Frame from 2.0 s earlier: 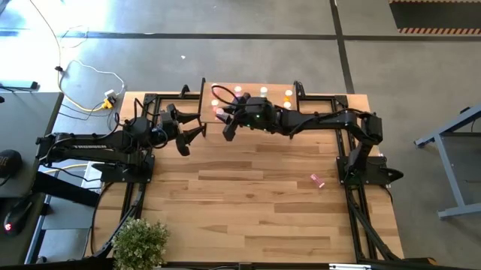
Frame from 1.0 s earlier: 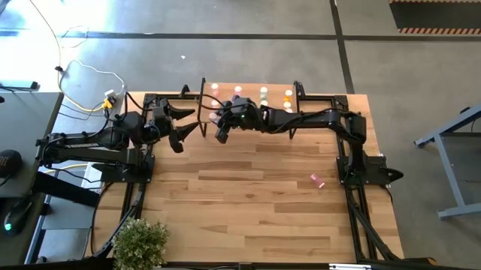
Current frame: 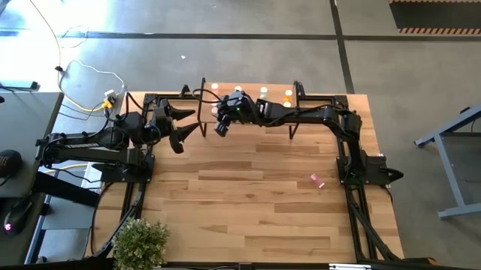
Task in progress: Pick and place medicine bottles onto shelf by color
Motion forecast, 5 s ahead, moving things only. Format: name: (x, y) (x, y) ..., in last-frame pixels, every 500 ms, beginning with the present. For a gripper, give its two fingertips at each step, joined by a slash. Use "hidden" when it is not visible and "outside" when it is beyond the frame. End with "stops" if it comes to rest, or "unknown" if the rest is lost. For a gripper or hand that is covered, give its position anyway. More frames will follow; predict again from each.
robot's left gripper: (196, 112)/(200, 123) (196, 112)/(200, 123) (196, 111)/(200, 122) (196, 111)/(200, 122) (196, 111)/(200, 122) (196, 111)/(200, 122) (196, 111)/(200, 122) (196, 115)/(201, 126) (198, 121)/(202, 133) (198, 121)/(202, 133) (196, 118)/(201, 128)
robot's right gripper: (212, 114)/(215, 109) (213, 111)/(216, 106) (212, 113)/(215, 108) (211, 114)/(214, 109) (211, 114)/(214, 110) (211, 115)/(214, 109) (210, 112)/(214, 105) (216, 112)/(221, 106) (241, 139)/(245, 131) (272, 154)/(275, 146) (303, 166)/(308, 160)

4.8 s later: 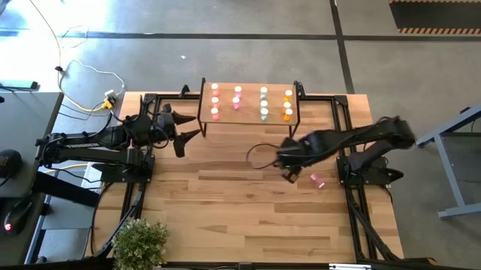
pink bottle with white cap: (317, 181) (317, 181) (317, 181) hidden hidden hidden (293, 181) (270, 174) (253, 176) (244, 178) (236, 179)
robot's left gripper: (197, 119)/(201, 131) (196, 118)/(201, 128) (203, 125)/(207, 134) (206, 125)/(210, 134) (205, 124)/(210, 134) (205, 124)/(209, 134) (208, 134)/(210, 144) (213, 139)/(214, 149) (220, 157)/(221, 165) (219, 176)/(223, 180) (223, 178)/(229, 177)
robot's right gripper: (290, 163)/(295, 156) (315, 171)/(321, 166) (318, 181)/(324, 177) (316, 184)/(322, 180) (317, 186)/(322, 182) (316, 185)/(319, 183) (291, 188)/(293, 187) (270, 179)/(271, 177) (259, 183)/(259, 179) (242, 181)/(241, 176) (240, 176)/(238, 172)

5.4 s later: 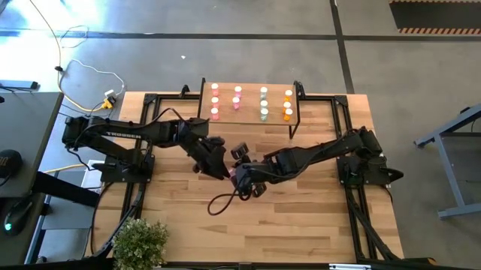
pink bottle with white cap: (232, 175) (226, 178) (225, 178) (225, 178) hidden (236, 165) (234, 159) (235, 143) (238, 132) (240, 127) (240, 124)
robot's left gripper: (224, 179)/(230, 177) (219, 184)/(226, 181) (222, 183)/(227, 180) (224, 182)/(227, 180) (225, 181)/(227, 180) (228, 173)/(230, 172) (227, 169)/(229, 168) (232, 156)/(232, 156) (239, 140)/(239, 144) (244, 130)/(245, 135) (244, 127)/(245, 131)
robot's right gripper: (236, 170)/(234, 166) (231, 176)/(230, 172) (230, 175)/(228, 171) (229, 173)/(227, 169) (229, 173)/(227, 166) (235, 166)/(233, 157) (237, 153)/(236, 143) (244, 147)/(247, 136) (242, 136)/(246, 127) (238, 124)/(242, 117) (239, 124)/(242, 115)

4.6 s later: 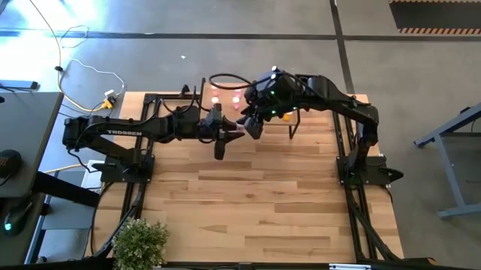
pink bottle with white cap: (240, 127) (240, 124) (240, 124) (240, 124) (240, 122) (246, 110) (250, 98) (241, 117) (247, 126) (245, 124) (241, 120)
robot's left gripper: (244, 129)/(245, 133) (244, 126)/(245, 131) (244, 127)/(245, 131) (244, 126)/(245, 131) (244, 127)/(245, 134) (240, 117)/(243, 130) (225, 103)/(230, 116) (217, 101)/(222, 114) stops
robot's right gripper: (238, 123)/(242, 115) (239, 125)/(242, 116) (237, 128)/(240, 119) (238, 126)/(240, 121) (239, 126)/(240, 121) (244, 114)/(246, 110) (253, 92)/(255, 88) (239, 119)/(241, 115) (245, 130)/(247, 126) (241, 121)/(243, 117) (235, 115)/(237, 110)

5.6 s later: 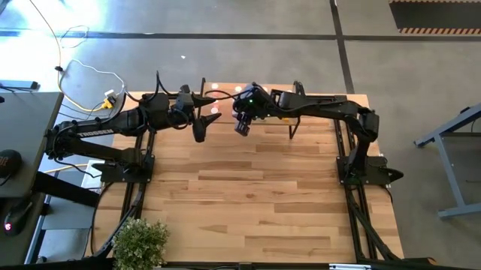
robot's left gripper: (216, 101)/(221, 113) (216, 100)/(221, 113) (216, 100)/(221, 113) (216, 100)/(221, 113) (216, 100)/(221, 113) (205, 125)/(206, 139) (192, 141)/(191, 154) stops
robot's right gripper: (234, 115)/(236, 110) (234, 116)/(236, 111) (234, 115)/(237, 110) (234, 114)/(237, 108) (232, 108)/(235, 102) (230, 112)/(233, 104) (253, 99)/(256, 91) (308, 95)/(312, 86) (326, 110)/(330, 102) (312, 143)/(313, 135) (305, 160)/(304, 153)

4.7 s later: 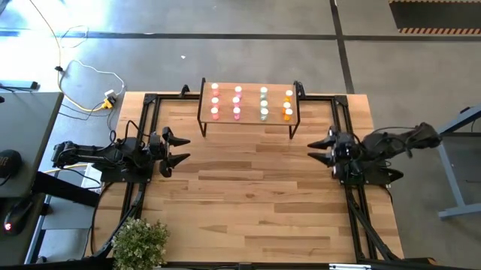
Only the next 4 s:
robot's right gripper: (308, 153)/(307, 145) (305, 161)/(304, 155) stops

